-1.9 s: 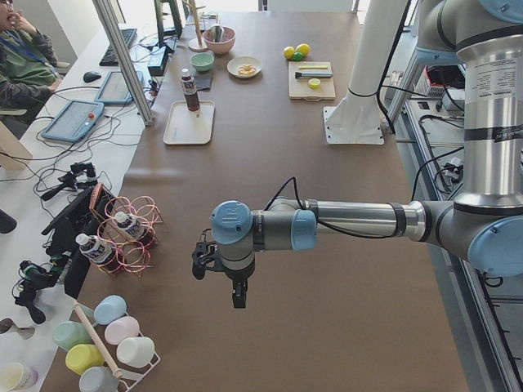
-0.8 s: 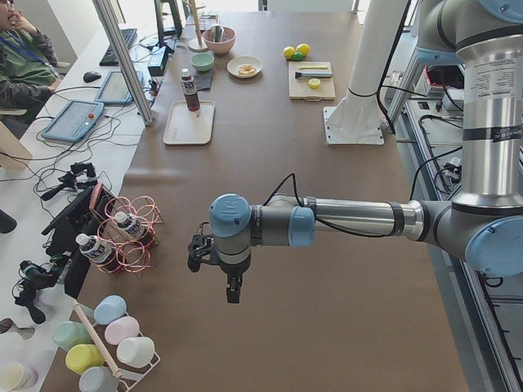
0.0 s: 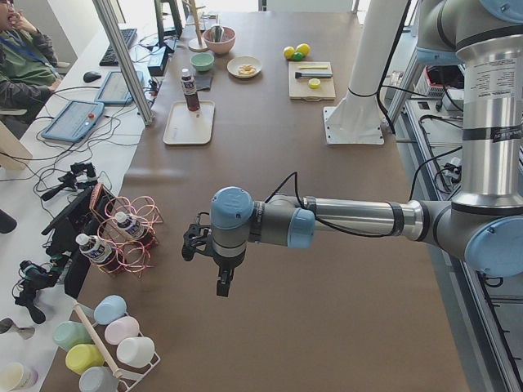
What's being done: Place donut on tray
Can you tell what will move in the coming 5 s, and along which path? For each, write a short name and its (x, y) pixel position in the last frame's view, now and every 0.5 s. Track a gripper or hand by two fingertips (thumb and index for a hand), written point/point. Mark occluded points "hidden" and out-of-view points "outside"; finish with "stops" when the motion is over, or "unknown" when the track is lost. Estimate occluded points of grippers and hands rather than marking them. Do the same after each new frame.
cream round plate: (244, 67) (244, 67) (244, 67) (244, 67) (244, 67) (244, 67) (245, 68) (247, 67) (248, 69) (246, 80) (245, 91)
golden twisted donut: (246, 69) (246, 69) (246, 69) (246, 69) (246, 69) (246, 70) (246, 70) (248, 69) (251, 72) (249, 84) (248, 95)
hand on the left: (11, 21)/(9, 15) (11, 21)/(9, 15) (28, 11)/(22, 11) (36, 9)/(31, 8) (42, 8)/(39, 5) (47, 7)/(45, 3) (45, 8)/(40, 5) (25, 12)/(18, 5) (15, 14)/(7, 6) (17, 13)/(11, 6) (20, 13)/(15, 6)
robot's left gripper: (224, 290)/(231, 260) (217, 281)/(225, 251) (208, 271)/(218, 242) (199, 259)/(208, 230) (198, 256)/(207, 227) (198, 255)/(207, 227) (197, 255)/(207, 226) (197, 254)/(207, 226) (199, 252)/(208, 223) (201, 234)/(208, 205) (207, 201)/(210, 175)
robot's right gripper: (264, 15)/(264, 8) (255, 16)/(252, 8) (249, 31)/(246, 23) (247, 55)/(247, 47) (246, 63)/(246, 57) (245, 63)/(247, 60) (249, 62)/(250, 60) (250, 63)/(251, 62) (249, 62)/(249, 62) (247, 64)/(247, 64) (245, 79)/(245, 79)

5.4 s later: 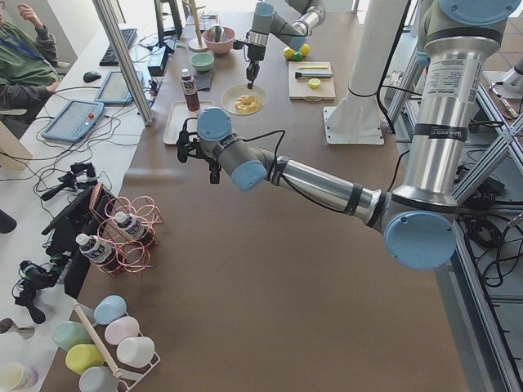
cream round plate: (244, 99) (248, 113) (248, 116) (247, 119) (244, 119) stops
golden twisted donut: (247, 104) (248, 117) (248, 121) (248, 123) hidden hidden hidden hidden hidden hidden hidden
robot's left gripper: (215, 179)/(217, 153) (220, 158)/(222, 135) (222, 150)/(223, 130) (225, 145)/(227, 129) (235, 148)/(236, 134) (237, 149)/(238, 136) (239, 148)/(240, 136) (241, 141)/(241, 137) stops
robot's right gripper: (248, 91)/(249, 91) (253, 104)/(253, 103) (255, 110)/(255, 110) (252, 111)/(253, 111) (248, 109)/(249, 109) (248, 109)/(248, 109) (248, 109)/(248, 109) (248, 109)/(248, 109) (248, 110)/(248, 110) (248, 109)/(248, 109) (245, 106)/(250, 104)

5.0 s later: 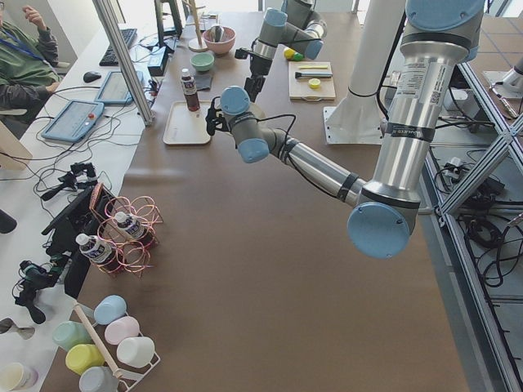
cream round plate: (243, 118) (221, 122) (199, 126) (186, 126) (183, 120) (181, 118) (181, 121) stops
hand on the left: (26, 14)/(23, 8) (23, 25)/(19, 23) (21, 34)/(17, 36) (24, 34)/(20, 37) (24, 37)/(22, 42) (27, 37)/(25, 43) (32, 35)/(29, 40) (36, 33)/(33, 37) (35, 46)/(34, 51) (32, 65)/(34, 72) (39, 59)/(37, 66)
hand on the right: (56, 82)/(60, 83) (56, 82)/(60, 83) (56, 82)/(60, 83) (56, 82)/(60, 83) (56, 82)/(60, 83) (56, 82)/(60, 83) (56, 82)/(60, 83) (56, 82)/(60, 83) (57, 80)/(61, 82) (58, 78)/(63, 80) (47, 68)/(53, 73)
robot's left gripper: (241, 141)/(241, 140) (231, 142)/(231, 141) (207, 145)/(207, 144) (191, 145)/(191, 144) (188, 137)/(187, 136) (188, 132)/(188, 131) (187, 128)/(187, 128) (194, 129)/(191, 119) (199, 144)/(198, 127) (194, 178)/(197, 159) (192, 239)/(201, 215)
robot's right gripper: (245, 106)/(250, 105) (247, 92)/(255, 90) (252, 81)/(260, 79) (255, 77)/(261, 75) (247, 76)/(251, 71) (236, 61)/(237, 53) (236, 53)/(236, 44) (237, 50)/(237, 41) (238, 39)/(237, 30) (250, 20)/(247, 11) (259, 13)/(257, 5)

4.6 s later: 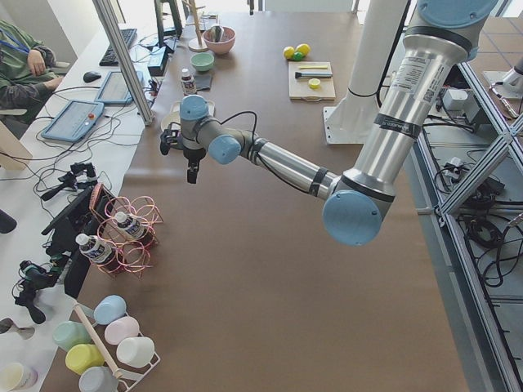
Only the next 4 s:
hand on the left: (31, 67)/(34, 74) (40, 58)/(38, 64) (32, 59)/(28, 63) (24, 56)/(19, 60) (17, 52)/(12, 56) (22, 55)/(17, 59) (25, 63)/(21, 67) (25, 76)/(24, 81) (25, 89)/(26, 96)
hand on the right: (58, 78)/(63, 79) (46, 66)/(51, 72) (36, 63)/(42, 68) (28, 61)/(35, 66) (21, 59)/(27, 65) (25, 62)/(30, 67) (27, 64)/(33, 69) outside outside
robot's left gripper: (193, 184)/(197, 164) (194, 247)/(203, 222) (219, 304)/(225, 272) (234, 310)/(239, 276) (240, 320)/(245, 286) (234, 305)/(239, 274) (234, 294)/(238, 264) stops
robot's right gripper: (251, 19)/(248, 10) (260, 13)/(258, 4) (264, 12)/(263, 4) stops

